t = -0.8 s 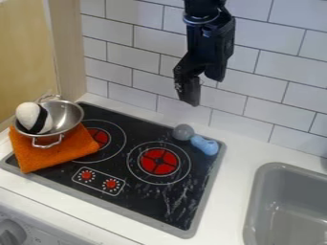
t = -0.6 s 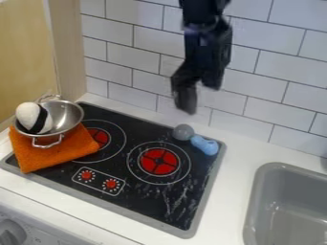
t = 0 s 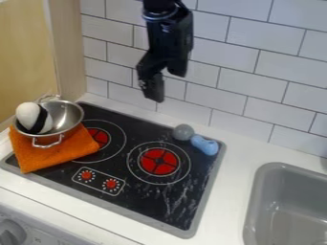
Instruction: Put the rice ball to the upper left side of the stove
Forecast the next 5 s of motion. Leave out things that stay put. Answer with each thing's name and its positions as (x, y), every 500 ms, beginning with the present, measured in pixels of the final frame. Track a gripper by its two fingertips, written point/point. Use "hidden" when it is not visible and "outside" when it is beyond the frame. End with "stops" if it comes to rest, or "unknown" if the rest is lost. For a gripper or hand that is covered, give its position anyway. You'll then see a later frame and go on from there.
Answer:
white rice ball with black band: (34, 118) (34, 118) (34, 118) (34, 118) (34, 118) (34, 121) (33, 121) (50, 110) (113, 97) (170, 103) (200, 129)
black robot gripper: (154, 101)/(161, 93) (112, 101)/(119, 91) (83, 110)/(91, 99) (54, 120)/(63, 107) (36, 130)/(45, 116) (34, 135)/(41, 123) (33, 135)/(41, 123) (49, 123)/(57, 111) (110, 109)/(118, 98) (165, 114)/(173, 103) (194, 139)/(202, 128)

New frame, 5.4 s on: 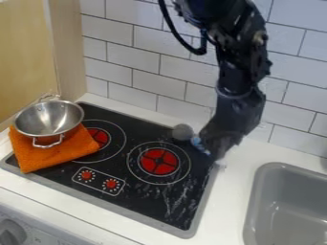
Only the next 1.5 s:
white rice ball with black band: (220, 151) (222, 155) (225, 155) (227, 155)
black robot gripper: (213, 160)/(221, 149) (215, 166)/(225, 151) (215, 165)/(228, 144) (216, 164)/(230, 139)

